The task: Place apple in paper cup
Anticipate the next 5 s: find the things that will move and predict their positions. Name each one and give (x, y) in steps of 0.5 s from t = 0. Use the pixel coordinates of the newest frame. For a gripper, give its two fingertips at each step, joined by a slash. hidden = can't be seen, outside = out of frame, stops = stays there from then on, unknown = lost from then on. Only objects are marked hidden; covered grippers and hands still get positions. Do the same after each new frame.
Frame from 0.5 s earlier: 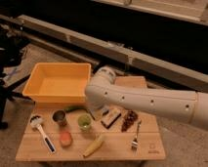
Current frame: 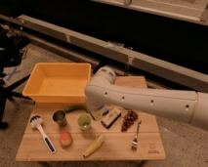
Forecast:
robot's right gripper: (95, 117)/(83, 99) (95, 117)/(83, 99) (95, 117)/(83, 99) (95, 118)/(83, 99) (87, 126)/(72, 109) (71, 136)/(54, 122) (71, 142)/(52, 130) (68, 144)/(49, 134) (69, 143)/(51, 134) (71, 141)/(54, 131) (68, 141)/(58, 135)

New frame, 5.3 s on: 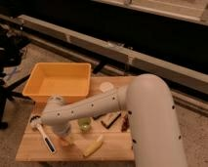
red apple: (66, 139) (66, 137) (71, 122) (77, 107) (89, 100) (102, 94) (112, 88) (110, 86) (108, 84) (107, 83) (106, 82)
robot's right gripper: (65, 140)/(62, 138) (65, 137)/(63, 136) (71, 127)/(70, 126) (75, 108)/(74, 107) (89, 89)/(88, 88) (109, 89)/(108, 88) (110, 89)/(109, 88) (109, 88)/(108, 87) (106, 85)/(105, 84) (105, 84)/(104, 83) (108, 87)/(101, 79)

